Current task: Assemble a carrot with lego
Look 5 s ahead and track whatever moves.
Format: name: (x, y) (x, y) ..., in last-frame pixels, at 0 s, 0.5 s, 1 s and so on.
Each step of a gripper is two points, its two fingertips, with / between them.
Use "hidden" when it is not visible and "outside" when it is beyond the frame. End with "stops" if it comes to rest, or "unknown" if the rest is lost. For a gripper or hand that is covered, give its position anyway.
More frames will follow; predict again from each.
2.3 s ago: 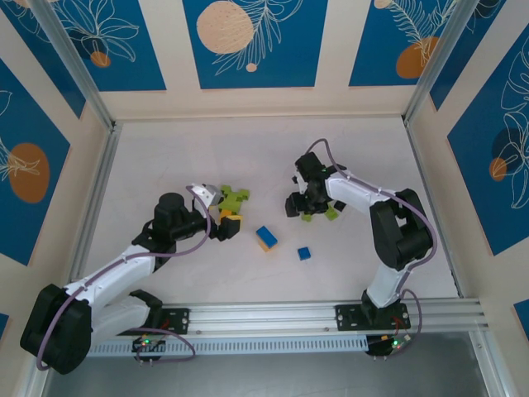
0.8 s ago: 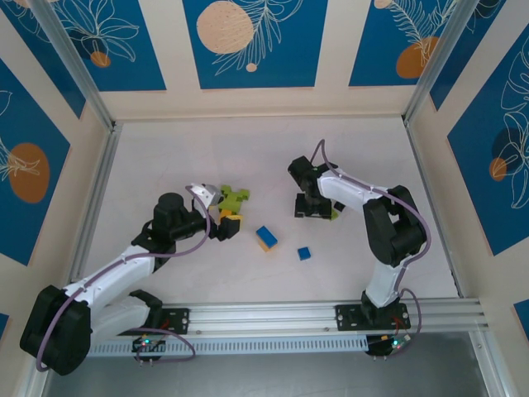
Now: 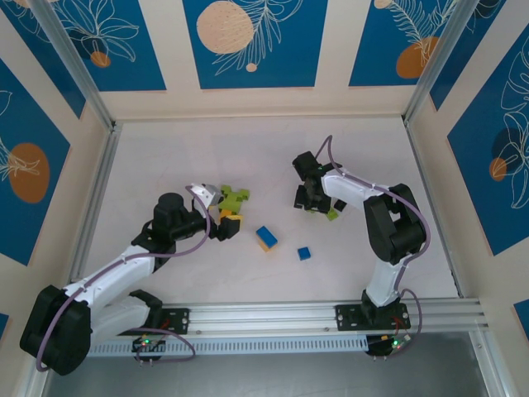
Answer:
robot's right gripper: (303, 205)/(318, 208) (302, 214)/(316, 216) (304, 213)/(319, 214) (304, 208)/(317, 210) (306, 208)/(316, 209) (297, 200)/(305, 200) (303, 224)/(311, 224) (302, 221)/(310, 221) (301, 222)/(311, 221) (297, 217)/(309, 217) (289, 224)/(305, 220)

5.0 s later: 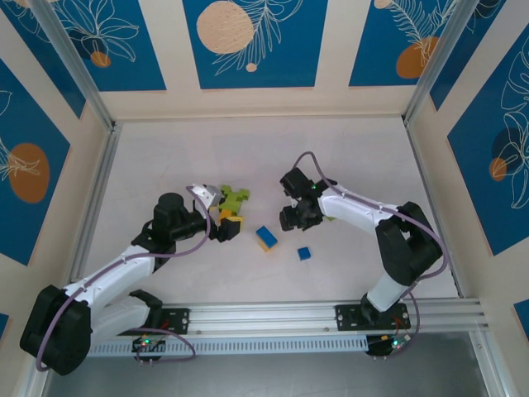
robot's right gripper: (289, 224)/(305, 220) (294, 221)/(311, 218) (297, 216)/(312, 214) (297, 216)/(308, 214) (298, 215)/(307, 214) (272, 215)/(279, 211) (264, 230)/(272, 226) (263, 232)/(270, 228) (261, 232)/(267, 227) (263, 233)/(270, 228) (266, 233)/(273, 229)

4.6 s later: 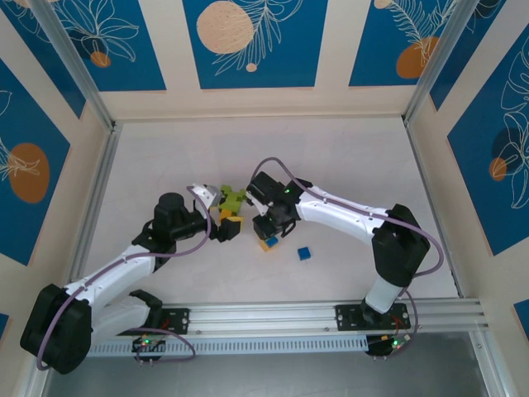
green lego brick: hidden hidden hidden hidden hidden hidden (331, 213) (331, 213) (331, 213) (317, 215) (310, 221)
robot's right gripper: (263, 232)/(270, 228) (266, 233)/(273, 229) (265, 234)/(272, 230) (265, 234)/(272, 230) (264, 236)/(274, 230) (264, 235)/(283, 224) (311, 213)/(331, 210) (312, 216)/(331, 212) (315, 214)/(333, 212) (304, 218)/(318, 215) (296, 215)/(310, 211)

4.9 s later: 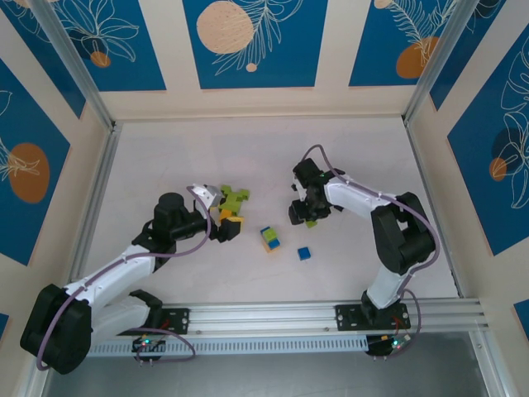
green lego brick: (310, 221) (309, 220) (310, 221) (309, 222) (308, 218) (291, 222) (276, 232) (274, 235) stops
robot's left gripper: (225, 200)/(243, 218) (226, 200)/(243, 219) (226, 200)/(243, 219) (226, 201)/(243, 219) (233, 202)/(248, 223) (244, 211)/(256, 236) (233, 203)/(250, 225) stops
robot's right gripper: (297, 220)/(311, 216) (299, 214)/(313, 210) (301, 218)/(314, 214) (303, 220)/(312, 217) (304, 218)/(311, 216) (284, 222)/(292, 218) (269, 228)/(277, 224) (269, 233)/(276, 229) stops

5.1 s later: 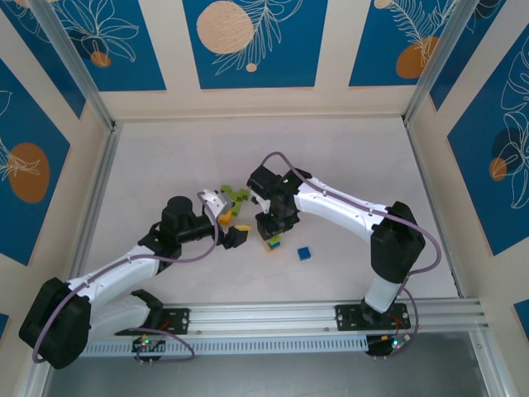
blue and orange lego stack: (270, 240) (272, 241) (271, 241) (270, 241) (270, 241) (270, 241) (270, 241) (271, 245) (272, 243) (272, 246) (269, 263)
robot's left gripper: (234, 204)/(250, 226) (234, 204)/(250, 226) (234, 204)/(250, 226) (234, 204)/(250, 226) (234, 204)/(250, 226) (235, 204)/(250, 227) (252, 225)/(251, 254) (254, 234)/(250, 262) (254, 228)/(254, 255) (230, 205)/(240, 228) (216, 194)/(230, 213)
robot's right gripper: (268, 236)/(276, 232) (270, 238)/(277, 234) (269, 237)/(277, 233) (267, 236)/(275, 232) (268, 238)/(275, 234) (266, 235)/(273, 230) (269, 231)/(274, 225) (270, 245)/(274, 238) (270, 239)/(274, 232) (279, 242)/(283, 235) (271, 261)/(273, 254)

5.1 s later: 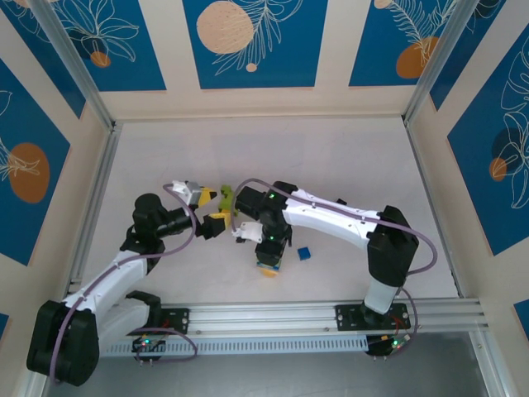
robot's left gripper: (216, 194)/(230, 213) (218, 195)/(231, 214) (218, 195)/(231, 214) (228, 199)/(238, 221) (258, 230)/(259, 258) (260, 238)/(262, 266) (263, 244)/(264, 271) (266, 248)/(265, 269) (268, 254)/(267, 268) stops
robot's right gripper: (270, 262)/(272, 254) (266, 257)/(268, 249) (266, 260)/(269, 245) (267, 246)/(273, 225) (305, 236)/(326, 227) (300, 240)/(320, 238) (297, 241)/(316, 239) (298, 239)/(316, 238) (300, 239)/(317, 238) (300, 249)/(317, 247) (298, 251)/(313, 248)

